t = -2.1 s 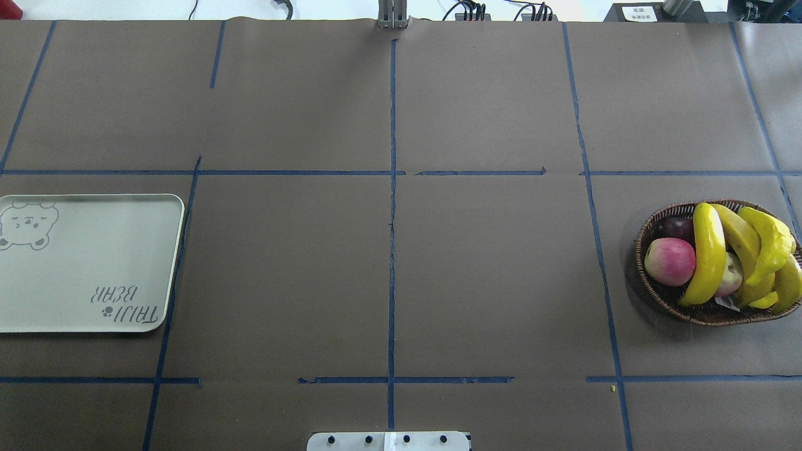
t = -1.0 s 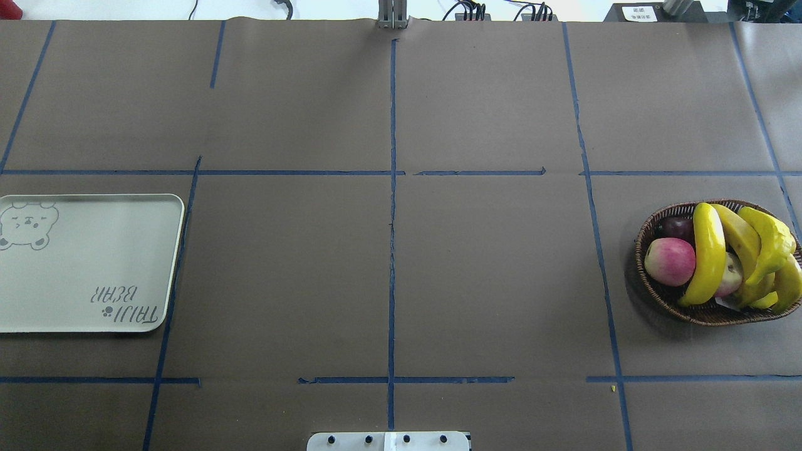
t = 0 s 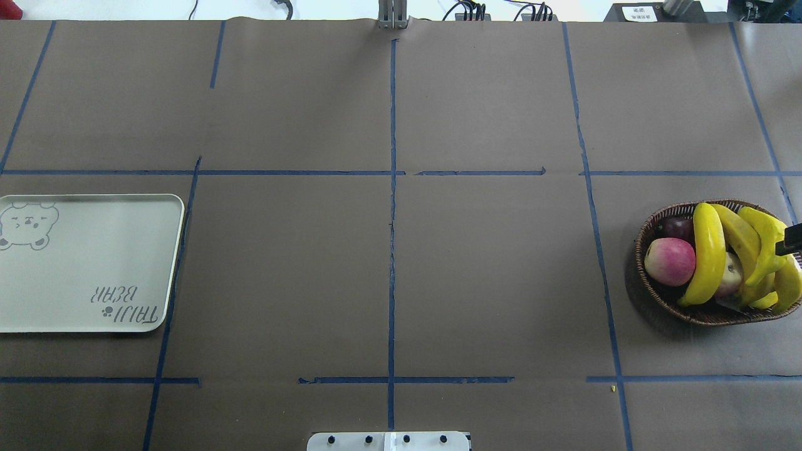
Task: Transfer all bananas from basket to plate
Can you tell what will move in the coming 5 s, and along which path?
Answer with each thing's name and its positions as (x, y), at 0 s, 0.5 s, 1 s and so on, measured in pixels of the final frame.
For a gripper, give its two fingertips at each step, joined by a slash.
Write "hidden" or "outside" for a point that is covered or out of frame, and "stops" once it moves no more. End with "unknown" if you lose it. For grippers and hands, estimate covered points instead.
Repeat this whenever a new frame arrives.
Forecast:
curved yellow banana: (769, 242) (769, 242) (769, 242) (768, 240) (763, 226) (754, 191) (708, 174) (603, 178) (510, 189) (428, 201) (375, 216)
robot's left gripper: outside outside outside outside outside outside outside outside (9, 165)/(53, 160) (115, 167)/(153, 136) (239, 181)/(274, 134)
robot's right gripper: (778, 250)/outside (760, 250)/outside (747, 248)/(785, 257) (750, 250)/(773, 254) (760, 236)/(780, 241) (752, 208)/(772, 209) (700, 189)/(718, 187) (596, 193)/(612, 192) (481, 202)/(499, 203) (410, 214)/(428, 216) (358, 232)/(377, 237)

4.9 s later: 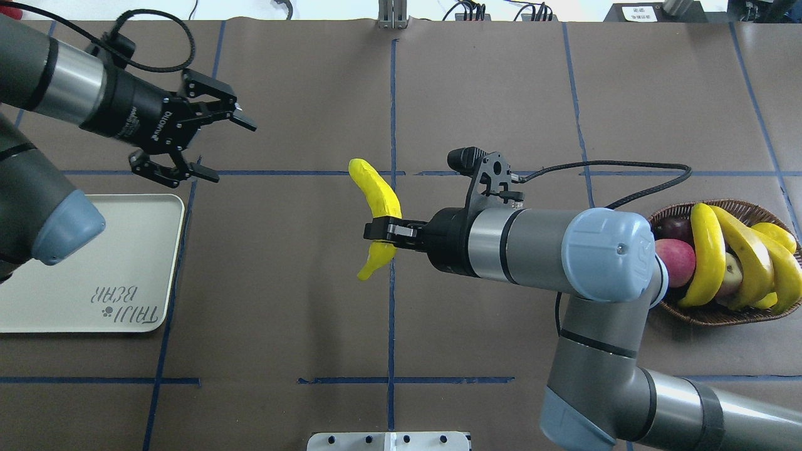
curved yellow banana: (380, 214) (349, 224) (325, 231) (324, 233) (322, 234) (306, 232) (247, 233) (138, 239) (42, 249) (8, 249) (15, 247)
robot's left gripper: (220, 176)/(255, 130) (276, 196)/(312, 149) (299, 214)/(335, 170) (305, 224)/(340, 183) (321, 214)/(333, 200) (317, 215)/(329, 200) (255, 209)/(266, 195) (133, 222)/(146, 211) (41, 228)/(56, 219) outside/(15, 216) outside/(19, 206)
robot's right gripper: (365, 230)/(384, 234) (333, 240)/(352, 244) (311, 250)/(331, 252) (310, 253)/(331, 254) (302, 254)/(333, 254) (297, 259)/(350, 258) (354, 246)/(408, 248) (432, 244)/(485, 241) (485, 238)/(537, 226) (488, 238)/(539, 226) (491, 239)/(543, 227)

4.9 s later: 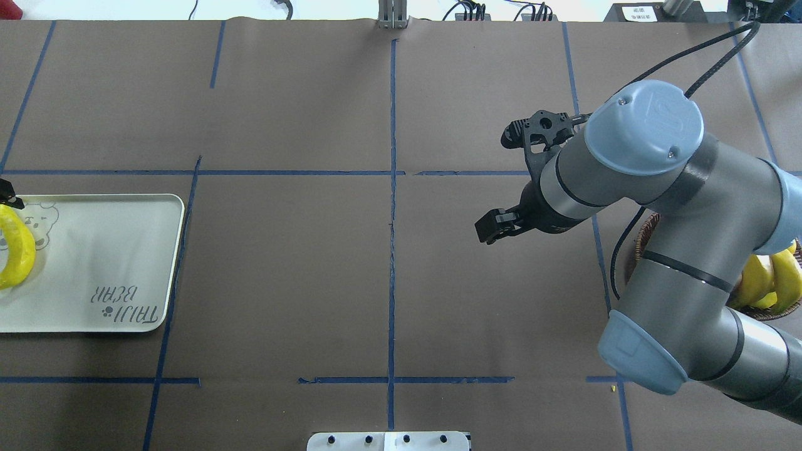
long yellow banana: hidden (707, 254) (707, 254) (707, 254) (707, 254) (707, 254) (711, 257) (715, 260) (716, 261) (715, 254) (695, 233)
robot's left gripper: outside/(17, 209) outside/(33, 190) outside/(38, 184) outside/(39, 185) outside/(38, 186) outside/(38, 187) outside/(38, 188) outside/(37, 189) outside/(37, 189) outside/(38, 188) (12, 203)/(49, 184)
robot's right gripper: (489, 238)/(541, 226) (538, 250)/(589, 235) (643, 262)/(697, 245) (700, 261)/(754, 249) (689, 247)/(730, 251) (691, 260)/(732, 264) (697, 270)/(737, 273) (696, 278)/(730, 279) (697, 279)/(726, 281) (697, 270)/(720, 271) (686, 250)/(708, 252)

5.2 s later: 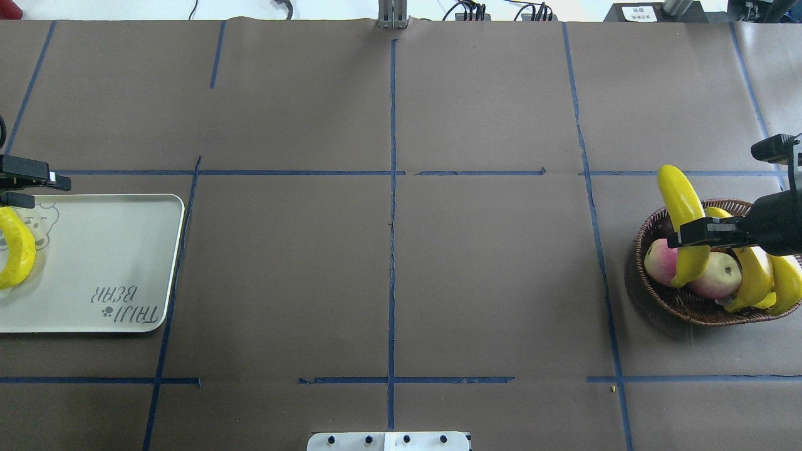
long yellow banana: (687, 224) (610, 211) (498, 221) (408, 230) (360, 237) (347, 245) (345, 246) (345, 246) (322, 243) (239, 231) (146, 216)
robot's left gripper: (33, 202)/(68, 186) (97, 195)/(128, 175) (179, 190)/(210, 162) (255, 191)/(287, 162) (310, 212)/(345, 186) (332, 229)/(366, 205) (346, 228)/(364, 215) (349, 227)/(362, 217) (332, 225)/(346, 215) (236, 199)/(248, 188) (136, 193)/(147, 179)
robot's right gripper: (666, 241)/(686, 242) (592, 226)/(606, 228) (485, 234)/(499, 238) (389, 247)/(405, 250) (340, 257)/(359, 259) (327, 264)/(346, 266) (325, 264)/(344, 267) (315, 263)/(352, 268) (337, 265)/(379, 270) (399, 240)/(443, 248) (452, 235)/(499, 240)

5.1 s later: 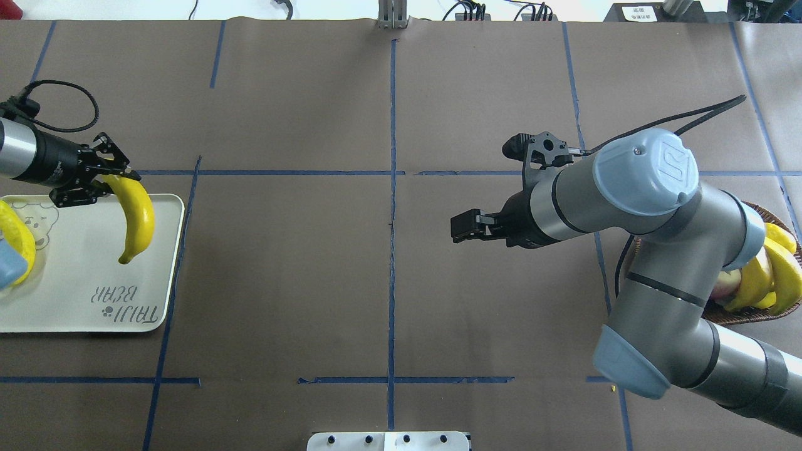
long yellow banana: (135, 214) (63, 234) (43, 241) stops
robot's left gripper: (126, 193)/(138, 180) (53, 212)/(67, 201) (24, 217)/(39, 206) (10, 220)/(41, 197) (27, 208)/(67, 179) (75, 225)/(115, 200) (83, 229)/(123, 204) stops
robot's right gripper: (456, 237)/(504, 241) (472, 245)/(521, 246) (469, 248)/(519, 248) (474, 247)/(524, 248) (544, 254)/(592, 250) (672, 271)/(719, 252) (771, 280)/outside (791, 280)/outside (790, 282)/outside (781, 278)/outside (777, 283)/outside

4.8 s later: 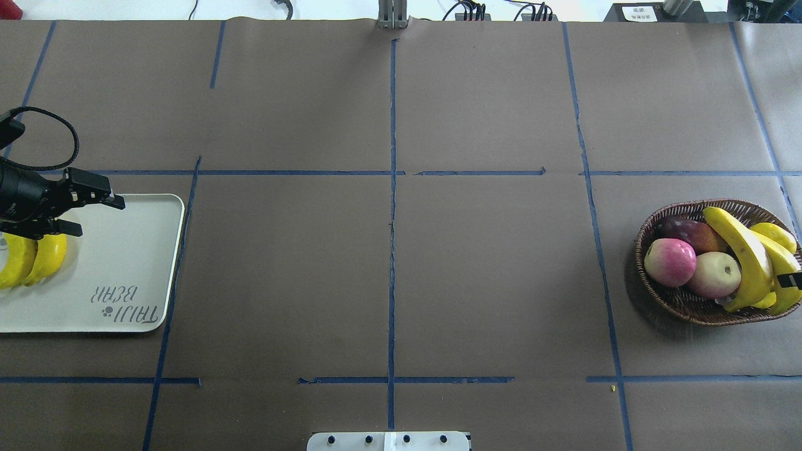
darker yellow banana: (782, 272) (782, 270) (781, 267) (780, 267) (779, 263) (776, 227) (774, 191) (671, 187) (546, 190) (429, 192) (381, 202)
robot's left gripper: (82, 230)/(122, 206) (82, 231)/(122, 206) (82, 231)/(122, 206) (82, 231)/(122, 206) (82, 231)/(123, 207) (85, 233)/(125, 209) (88, 233)/(128, 209) (117, 226)/(156, 204) (204, 214)/(242, 192) (271, 215)/(309, 181) (310, 212)/(343, 169)
robot's right gripper: (779, 281)/outside (774, 285)/(798, 277) (769, 286)/(790, 278) (769, 286)/(784, 281) (769, 283)/(784, 278) (788, 255)/outside (780, 222)/(799, 218) (675, 199)/(692, 194) (521, 212)/(538, 209) (423, 220)/(442, 219) (359, 239)/(378, 241)

